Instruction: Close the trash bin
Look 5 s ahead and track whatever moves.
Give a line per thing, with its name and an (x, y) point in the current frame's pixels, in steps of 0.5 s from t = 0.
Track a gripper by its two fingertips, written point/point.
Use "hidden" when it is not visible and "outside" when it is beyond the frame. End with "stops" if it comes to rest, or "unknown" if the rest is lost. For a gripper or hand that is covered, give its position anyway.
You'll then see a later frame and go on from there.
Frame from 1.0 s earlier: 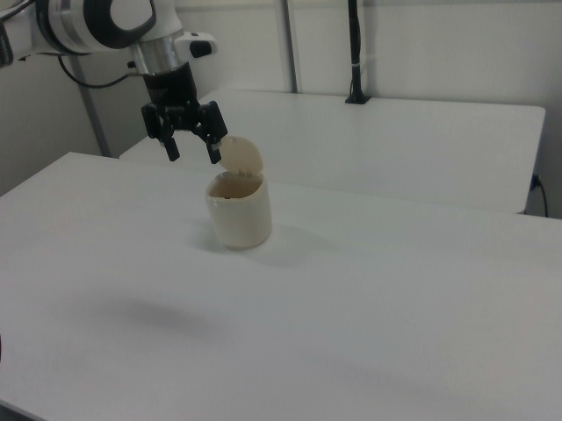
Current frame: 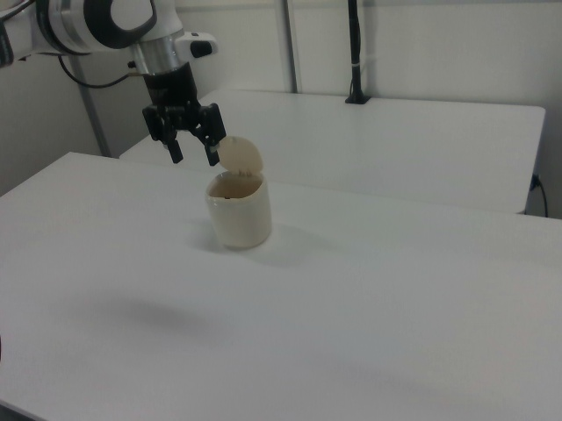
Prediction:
cream trash bin lid: (238, 155) (238, 155) (238, 155) (238, 155) (238, 155) (238, 155) (238, 155) (237, 167) (236, 180) (235, 185) (235, 185)
gripper: (215, 164)/(180, 161) (205, 169)/(192, 168) (201, 166)/(201, 166) (221, 158)/(221, 158) (240, 129)/(239, 129) (241, 118)/(240, 118) (239, 129)/(239, 129) (234, 165)/(234, 165) (229, 189)/(229, 189) (230, 191)/(229, 191) (221, 185)/(221, 185)

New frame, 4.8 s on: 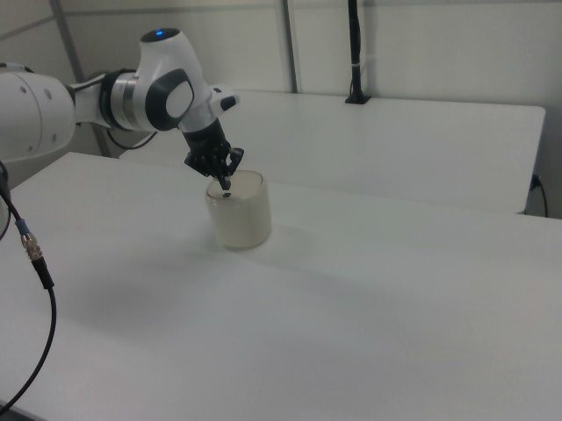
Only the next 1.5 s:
gripper: (228, 188)/(227, 188) (210, 177)/(210, 177) (192, 169)/(191, 169) (203, 168)/(178, 167)

